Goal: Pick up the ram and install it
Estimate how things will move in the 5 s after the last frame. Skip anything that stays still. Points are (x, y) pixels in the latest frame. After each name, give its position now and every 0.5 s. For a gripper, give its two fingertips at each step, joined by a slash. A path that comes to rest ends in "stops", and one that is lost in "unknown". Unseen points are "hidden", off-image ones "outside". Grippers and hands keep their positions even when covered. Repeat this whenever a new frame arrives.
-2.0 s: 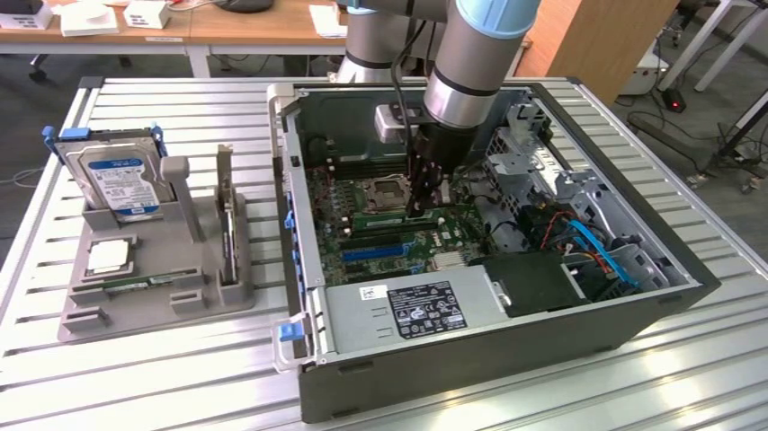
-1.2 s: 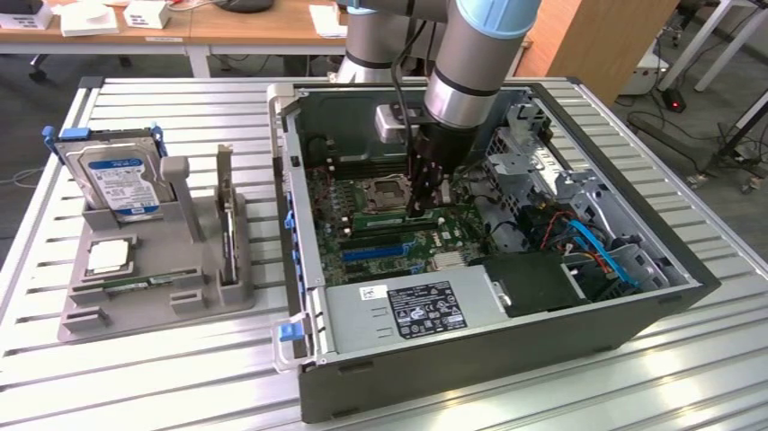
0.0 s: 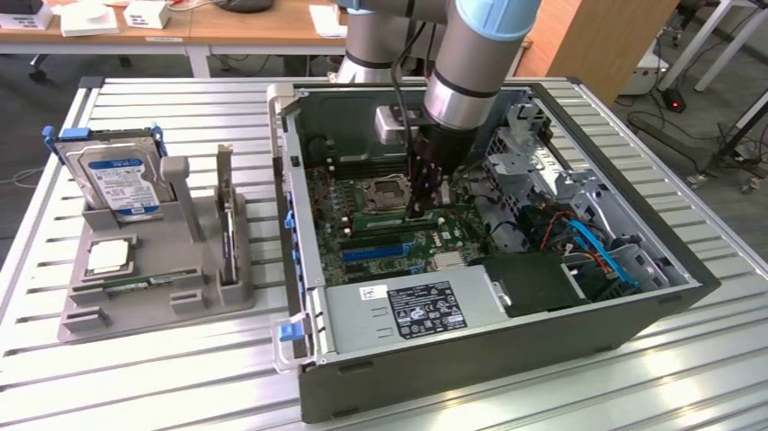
gripper: (413, 215)/(413, 215) (413, 216)/(413, 217) (413, 217)/(413, 218) (413, 217)/(413, 218) (411, 214)/(414, 221) (411, 212)/(415, 222) (413, 205)/(417, 215) (415, 198)/(419, 208) stops

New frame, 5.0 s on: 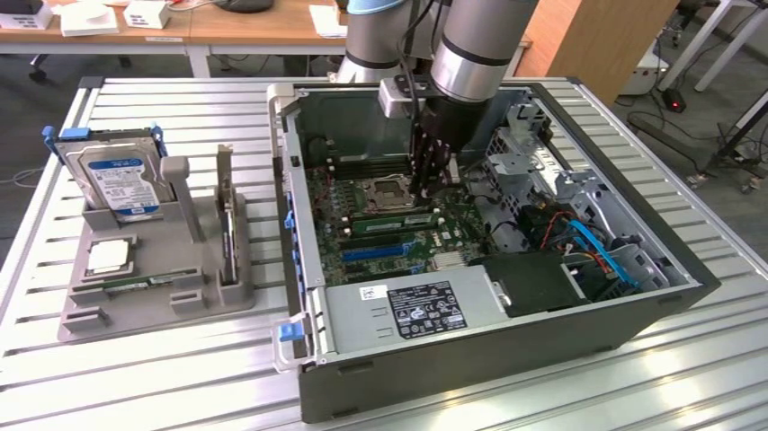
gripper: (416, 194)/(420, 204) (417, 196)/(419, 202) (418, 199)/(418, 199) (418, 199)/(418, 199) (418, 199)/(418, 199) (412, 199)/(412, 199) (404, 200)/(404, 200) (399, 201)/(399, 201) (393, 201)/(393, 201) (385, 202)/(385, 202) (376, 203)/(376, 203)

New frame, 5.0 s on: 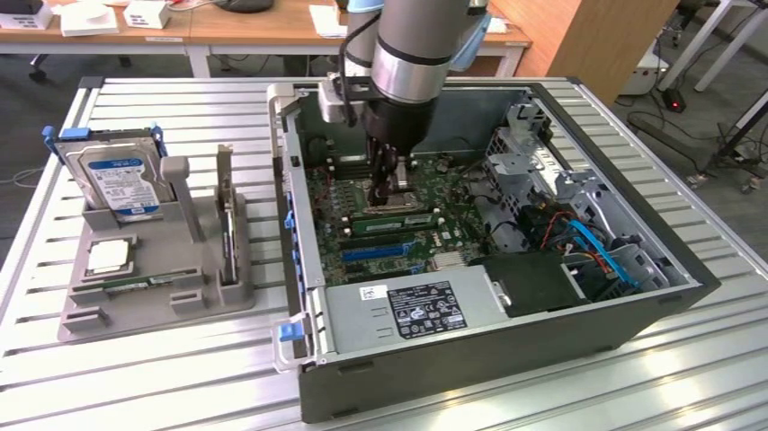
gripper: (376, 203)/(376, 203) (370, 203)/(370, 203) (367, 204)/(367, 204) (365, 204)/(365, 204) (365, 206)/(365, 206) (364, 208)/(364, 208) stops

